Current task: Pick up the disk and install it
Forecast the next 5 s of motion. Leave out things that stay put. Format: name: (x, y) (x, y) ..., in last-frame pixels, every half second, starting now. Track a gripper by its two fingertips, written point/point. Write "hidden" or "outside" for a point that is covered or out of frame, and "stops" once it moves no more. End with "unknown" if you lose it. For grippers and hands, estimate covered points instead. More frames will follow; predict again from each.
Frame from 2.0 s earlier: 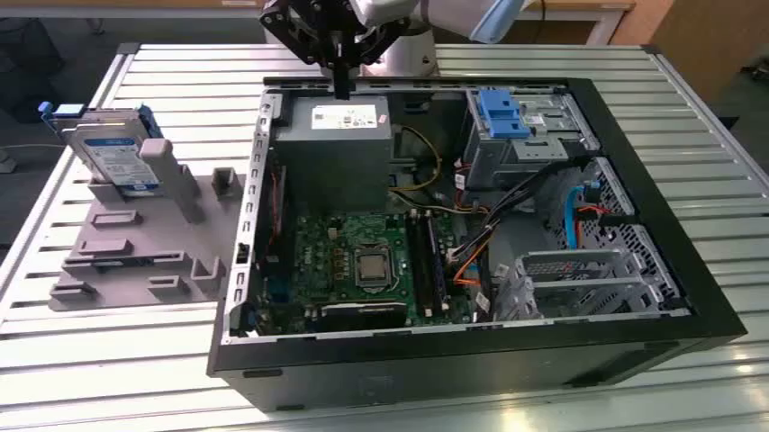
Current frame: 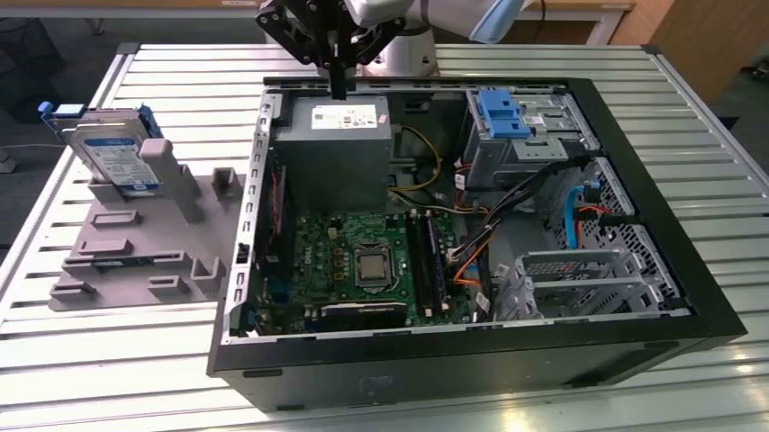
gripper: (343, 98)/(343, 98) (340, 98)/(340, 98) (338, 98)/(337, 98) (336, 98)/(336, 98) (335, 99)/(334, 99) (333, 99)/(333, 99) (332, 99)/(331, 99) (330, 100)/(330, 100) stops

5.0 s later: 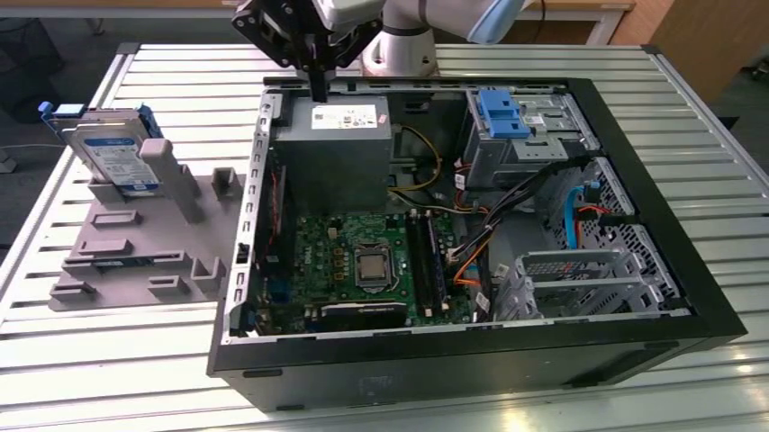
gripper: (325, 100)/(324, 100) (323, 101)/(322, 101) (321, 101)/(320, 101) (317, 101)/(316, 101) (312, 101)/(312, 101) (307, 100)/(306, 100) (304, 99)/(304, 99) (304, 99)/(303, 99) (299, 98)/(298, 98) (294, 96)/(293, 96) (293, 95)/(292, 95)

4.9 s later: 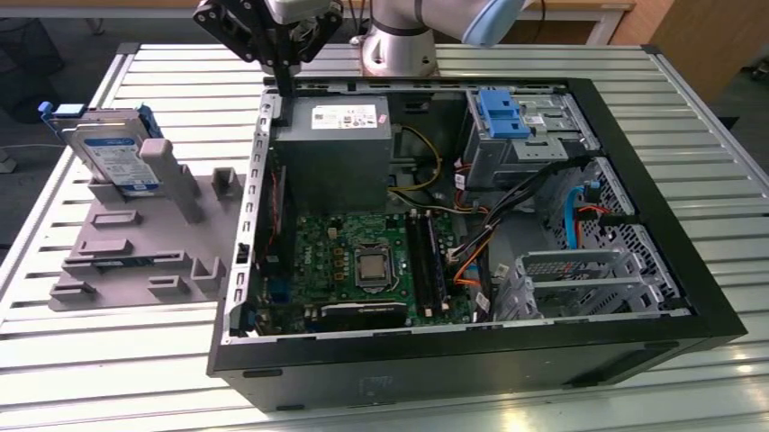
gripper: (293, 95)/(292, 95) (292, 95)/(291, 95) (287, 95)/(287, 95) (283, 95)/(283, 95) (280, 95)/(279, 95) (276, 94)/(275, 94) (273, 93)/(272, 93) (272, 93)/(271, 93) (271, 93)/(270, 93) (268, 94)/(268, 94) (259, 94)/(259, 94)

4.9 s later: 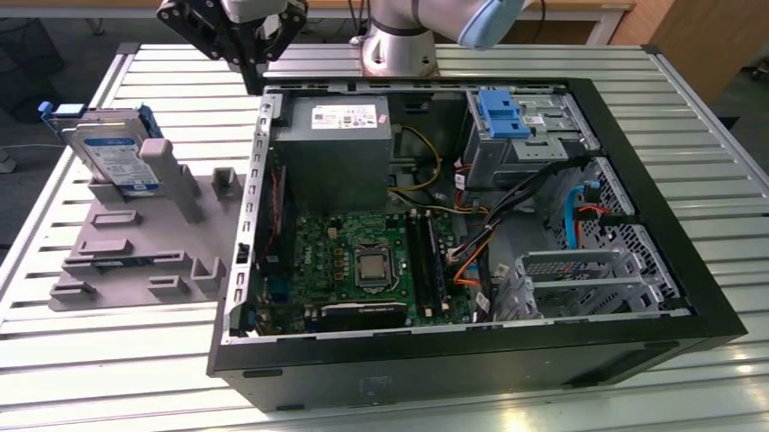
gripper: (262, 94)/(261, 94) (255, 93)/(254, 93) (254, 93)/(254, 93) (251, 93)/(251, 93) (246, 89)/(246, 89) (237, 88)/(237, 88) (231, 87)/(231, 87) (225, 85)/(225, 85) (220, 85)/(219, 85) (215, 84)/(215, 84) (209, 84)/(209, 84)

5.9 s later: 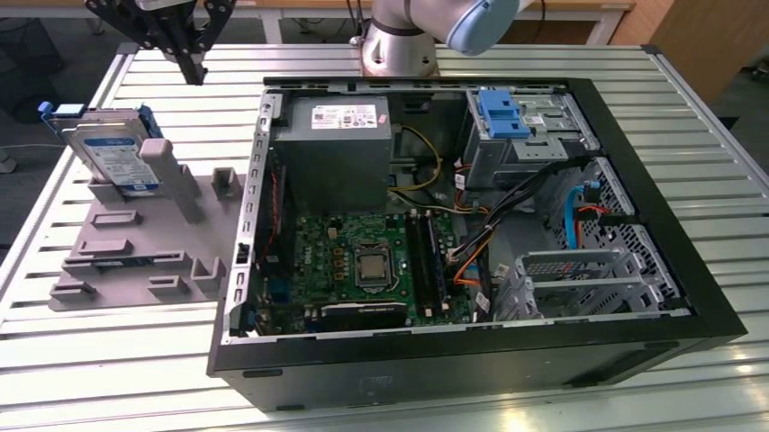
gripper: (202, 84)/(202, 84) (201, 84)/(201, 84) (197, 85)/(197, 85) (196, 85)/(196, 85) (194, 85)/(193, 85) (192, 86)/(191, 86) (191, 86)/(190, 86) (189, 86)/(188, 86) stops

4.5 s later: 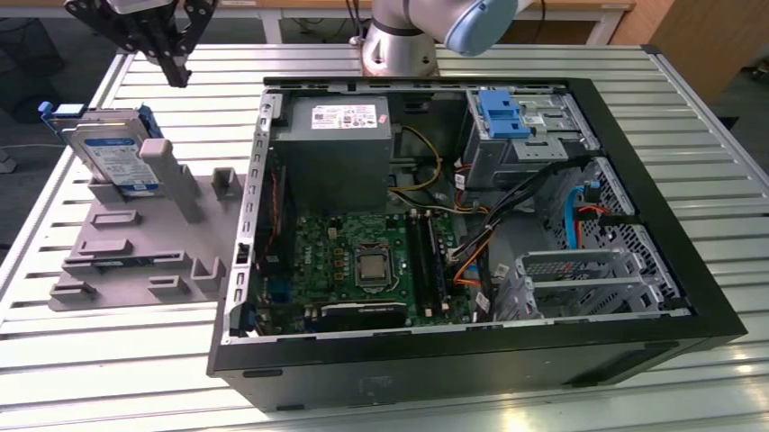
gripper: (186, 87)/(185, 87) (184, 87)/(184, 87) (183, 87)/(182, 87) (181, 87)/(181, 87) (179, 88)/(179, 88) (178, 88)/(177, 88) (175, 88)/(175, 88) (173, 88)/(172, 88) (170, 89)/(170, 89) (161, 89)/(161, 89) (155, 89)/(155, 89)

